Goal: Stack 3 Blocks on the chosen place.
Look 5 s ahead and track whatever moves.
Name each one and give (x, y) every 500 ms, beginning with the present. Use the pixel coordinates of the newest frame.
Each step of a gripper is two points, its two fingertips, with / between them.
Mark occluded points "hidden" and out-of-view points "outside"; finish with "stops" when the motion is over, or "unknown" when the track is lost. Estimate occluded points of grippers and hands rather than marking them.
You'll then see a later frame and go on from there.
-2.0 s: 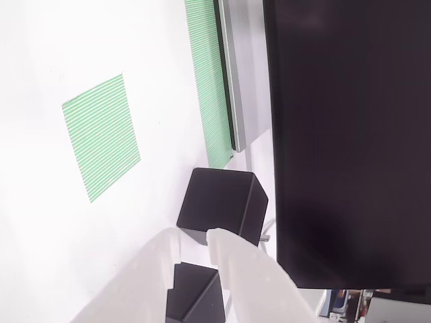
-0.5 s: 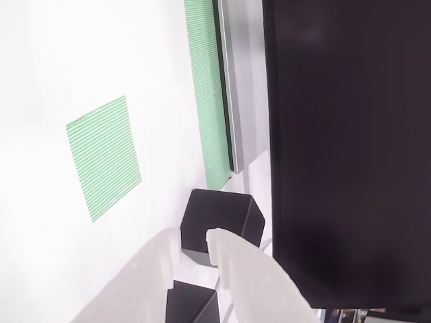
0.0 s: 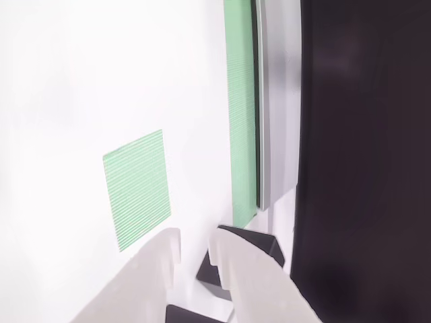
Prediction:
black cube with seam: hidden (98, 32) (189, 72) (240, 136) (275, 172) (265, 199) (267, 214) (264, 209) stops
scuffed black cube: (241, 264) hidden hidden hidden hidden hidden hidden hidden hidden (363, 320) (376, 314)
white gripper: (176, 228)/(212, 229) (176, 228)/(211, 229) (176, 227)/(224, 227) (176, 227)/(353, 231) (176, 227)/(410, 233) (176, 227)/(410, 233) (172, 227)/(364, 226) (172, 227)/(356, 225) stops

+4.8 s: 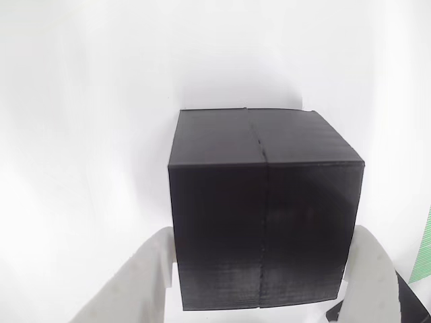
black cube with seam: (264, 208) (265, 207) (265, 207) (274, 218) (273, 220) hidden hidden hidden (192, 1) hidden hidden
smooth black cube: hidden (210, 322) (220, 322) hidden hidden hidden hidden (278, 195) (271, 235) (262, 232) (261, 232)
scuffed black cube: (380, 316) (370, 310) (380, 301) (397, 315) (403, 322) (411, 220) (419, 117) (427, 85) (430, 121) (430, 109) (383, 136)
white gripper: (172, 227)/(356, 225) (172, 227)/(356, 225) (172, 227)/(356, 225) (173, 227)/(396, 232) (173, 227)/(418, 236) (174, 227)/(418, 236) (176, 227)/(418, 236) (176, 227)/(411, 234) (175, 227)/(384, 229) (172, 227)/(356, 225) (170, 227)/(354, 225)

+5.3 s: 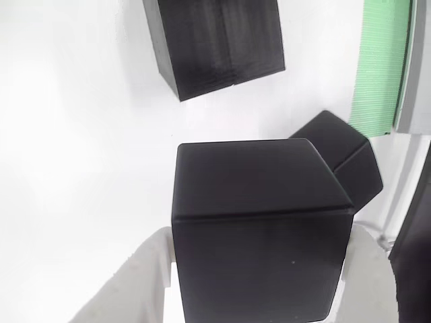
black cube with seam: (215, 38) (206, 138) (220, 156) (218, 159) (228, 162) (230, 150) (219, 87) hidden hidden hidden hidden
smooth black cube: (261, 232) (261, 232) (261, 232) (261, 232) (261, 232) (268, 203) (264, 124) hidden hidden hidden hidden
scuffed black cube: (335, 165) hidden (319, 296) (319, 297) (325, 297) (328, 279) (308, 190) (283, 84) (312, 159) (286, 178) (272, 187)
white gripper: (170, 227)/(354, 225) (170, 227)/(354, 225) (170, 227)/(354, 225) (170, 227)/(354, 225) (171, 227)/(355, 225) (176, 227)/(399, 231) (176, 227)/(400, 231) (176, 227)/(394, 229) (176, 227)/(393, 229) (176, 229)/(390, 230) (176, 232)/(382, 232)

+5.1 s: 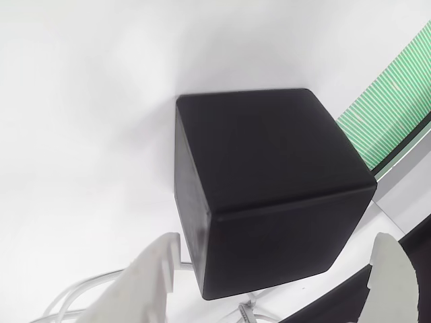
scuffed black cube: (269, 189) (267, 192) (264, 195) stops
white gripper: (176, 233)/(380, 233) (174, 230)/(371, 230) (171, 227)/(361, 227) (169, 227)/(357, 226) stops

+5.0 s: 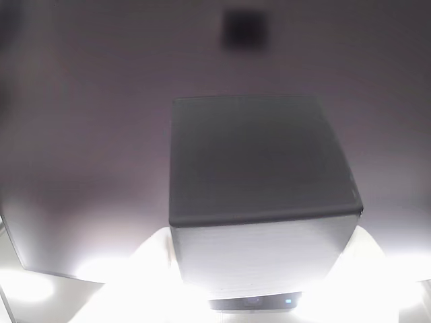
smooth black cube: hidden (284, 6) (297, 21) (307, 42) (300, 53) (298, 56) (301, 53) (302, 48) (305, 48) (315, 43) (315, 32)
scuffed black cube: (261, 196) (261, 196) (261, 196) (261, 196) (261, 196) (261, 197) (261, 198) (262, 197) (267, 190) (280, 175) (293, 143)
white gripper: (169, 227)/(357, 226) (169, 228)/(357, 226) (169, 228)/(357, 227) (169, 228)/(357, 227) (169, 228)/(357, 227) (169, 228)/(357, 227) (170, 228)/(357, 227) (170, 228)/(357, 227) (173, 229)/(360, 227) (176, 229)/(363, 227) (177, 229)/(372, 228)

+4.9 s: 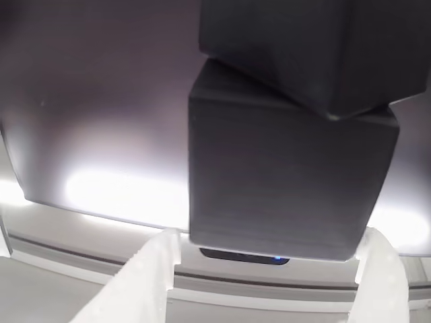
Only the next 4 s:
black cube with seam: hidden hidden hidden hidden hidden (54, 144) (86, 150) (111, 146) (112, 146)
smooth black cube: (315, 32) hidden hidden hidden hidden (144, 113) (179, 113) (209, 111) (209, 111)
scuffed black cube: (290, 163) (304, 62) (139, 37) (32, 31) (159, 101) (267, 156) (303, 149) (335, 148) (335, 148)
white gripper: (176, 229)/(370, 228) (177, 228)/(381, 229) (177, 228)/(287, 229) (177, 228)/(211, 229) stops

